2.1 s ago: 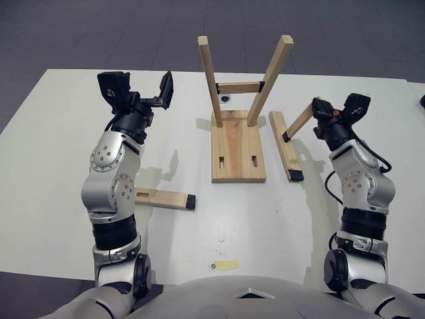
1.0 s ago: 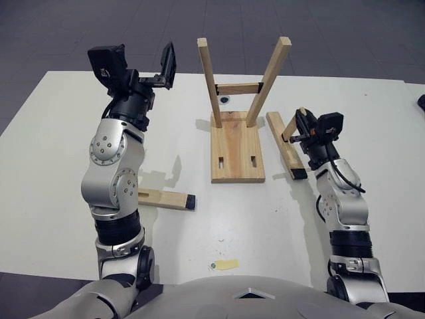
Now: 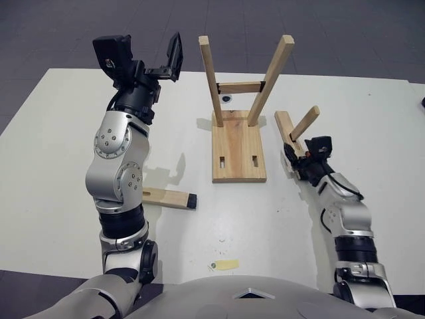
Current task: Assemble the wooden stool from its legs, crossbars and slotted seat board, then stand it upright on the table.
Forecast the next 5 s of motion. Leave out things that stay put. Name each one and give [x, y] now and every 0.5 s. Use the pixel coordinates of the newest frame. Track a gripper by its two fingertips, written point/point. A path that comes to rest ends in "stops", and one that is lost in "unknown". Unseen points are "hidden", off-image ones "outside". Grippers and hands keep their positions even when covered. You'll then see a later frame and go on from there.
wooden leg with attached crossbar: [296, 138] [296, 138] [296, 138] [296, 138] [295, 138] [294, 138] [294, 139] [296, 137] [308, 130] [319, 123] [325, 121]
left gripper: [129, 35]/[178, 32] [122, 33]/[173, 29] [121, 28]/[171, 23] [125, 34]/[174, 29] [125, 34]/[173, 28] [123, 36]/[171, 29] [112, 39]/[160, 30] [114, 48]/[161, 38] [102, 57]/[149, 47] [91, 67]/[136, 57] [91, 70]/[135, 61]
right gripper: [285, 144]/[309, 141] [311, 49]/[354, 43] [295, 74]/[336, 71] [314, 44]/[353, 50] [327, 30]/[364, 42] [307, 66]/[343, 71] [326, 75]/[366, 70] [284, 152]/[317, 145] [313, 126]/[332, 126] [341, 100]/[348, 108] [345, 103]/[350, 108]

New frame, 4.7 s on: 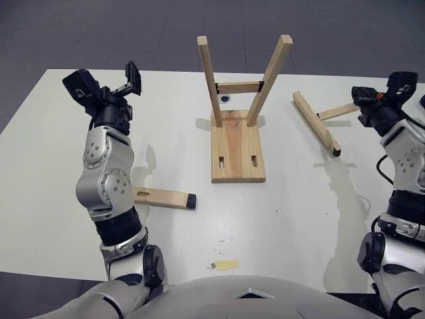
wooden leg with attached crossbar: [323, 120] [327, 121] [328, 122] [328, 122] [328, 121] [370, 62] hidden hidden [226, 13] [221, 16] [215, 19]
left gripper: [86, 70]/[131, 60] [94, 69]/[138, 61] [99, 68]/[143, 62] [101, 68]/[145, 62] [102, 68]/[146, 63] [88, 63]/[139, 54] [85, 24]/[153, 19] [102, 0]/[168, 0] [122, 0]/[172, 0] [123, 0]/[163, 0] [121, 0]/[155, 0]
right gripper: [353, 90]/[355, 100] [340, 112]/[346, 114] [331, 127]/[343, 124] [324, 136]/[344, 132] [322, 140]/[342, 135] [356, 93]/[377, 94] [311, 25]/[341, 26] [263, 18]/[291, 7] [259, 47]/[273, 18] [256, 59]/[266, 27] [253, 66]/[261, 33]

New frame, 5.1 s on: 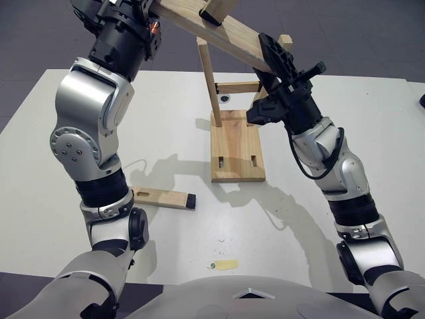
wooden stool seat with two legs and crossbar: [240, 122] [240, 122] [240, 122] [240, 122] [240, 122] [235, 118] [233, 115] [232, 114] [233, 113] [235, 112] [236, 112]
wooden leg with attached crossbar: [214, 19] [211, 27] [205, 30] [189, 80] [195, 103] [200, 113] [196, 113] [196, 115] [200, 119] [204, 115] [206, 118]
left gripper: [123, 0]/[156, 0] [131, 0]/[160, 0] [129, 0]/[156, 0] [137, 41]/[162, 33] [147, 69]/[168, 63] [159, 80]/[179, 76] [158, 81]/[177, 77] [159, 82]/[179, 78] [166, 86]/[185, 84] [174, 81]/[193, 79] [177, 86]/[196, 85]
right gripper: [253, 66]/[260, 33] [249, 72]/[255, 40] [250, 80]/[271, 45] [296, 156]/[321, 130] [272, 185]/[284, 153] [248, 178]/[261, 148] [240, 174]/[255, 146] [236, 172]/[252, 145] [236, 172]/[251, 144] [235, 173]/[249, 144] [250, 152]/[270, 118]

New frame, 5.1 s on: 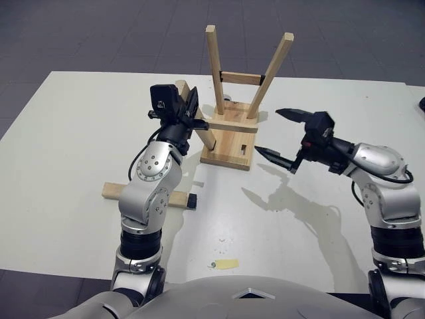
slotted wooden leg with black tip: [149, 196] [149, 196] [149, 196] [149, 196] [149, 196] [149, 196] [149, 196] [149, 196] [149, 189] [145, 180] [141, 141]
left gripper: [177, 88]/[196, 86] [179, 82]/[197, 80] [172, 70]/[200, 66] [164, 58]/[203, 53] [128, 114]/[162, 133] [127, 159]/[141, 195] [134, 177]/[136, 214] [131, 181]/[133, 211] [130, 183]/[131, 198] [124, 171]/[124, 188] [114, 118]/[110, 141]
right gripper: [254, 147]/[276, 111] [265, 68]/[297, 35] [263, 63]/[297, 33] [262, 58]/[296, 31] [299, 45]/[333, 28] [301, 53]/[333, 40] [283, 66]/[314, 51] [269, 72]/[299, 56] [259, 71]/[289, 51] [265, 57]/[295, 39] [271, 27]/[295, 13]

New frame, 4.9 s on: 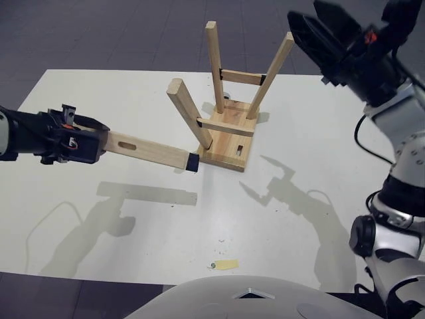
slotted wooden leg with black tip: [137, 148] [156, 110] [169, 107] [170, 100] [173, 90] [201, 52] [257, 18] [292, 7] [291, 8] [293, 7] [298, 8]
left gripper: [110, 129]/[108, 150] [130, 76]/[122, 106] [149, 71]/[137, 100] [150, 64]/[138, 93] [155, 51]/[143, 82] [146, 15]/[171, 23] [171, 0]/[218, 0] [213, 0]/[263, 25] [252, 3]/[295, 32] [274, 6]/[306, 22] [285, 11]/[307, 24]
right gripper: [289, 12]/[315, 1] [199, 85]/[216, 62] [152, 124]/[178, 92] [172, 134]/[196, 106] [183, 130]/[207, 106] [186, 86]/[197, 71] [250, 27]/[267, 23] [294, 0]/[319, 0] [292, 0]/[318, 0] [293, 0]/[320, 0] [298, 0]/[324, 0]

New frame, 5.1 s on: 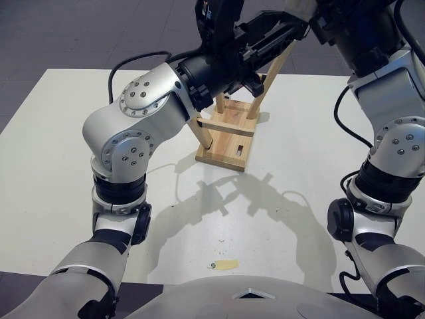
slotted wooden leg with black tip: [299, 8] [294, 9] [288, 5] [284, 5] [280, 7] [275, 8] [270, 10] [257, 14] [226, 28] [233, 36] [239, 35]
left gripper: [287, 13]/[307, 25] [265, 9]/[296, 23] [268, 10]/[323, 44] [247, 15]/[297, 53] [259, 10]/[295, 35] [271, 5]/[292, 18] [282, 0]/[290, 0] [263, 0]/[275, 0] [224, 24]/[248, 35] [226, 48]/[248, 60] [234, 47]/[254, 59]
right gripper: [299, 0]/[325, 0] [292, 0]/[319, 0] [287, 0]/[313, 0] [282, 0]/[309, 0] [272, 3]/[300, 0] [261, 7]/[292, 0] [251, 10]/[283, 0] [232, 29]/[271, 20] [293, 31]/[325, 5] [281, 0]/[330, 0] [222, 0]/[269, 0]

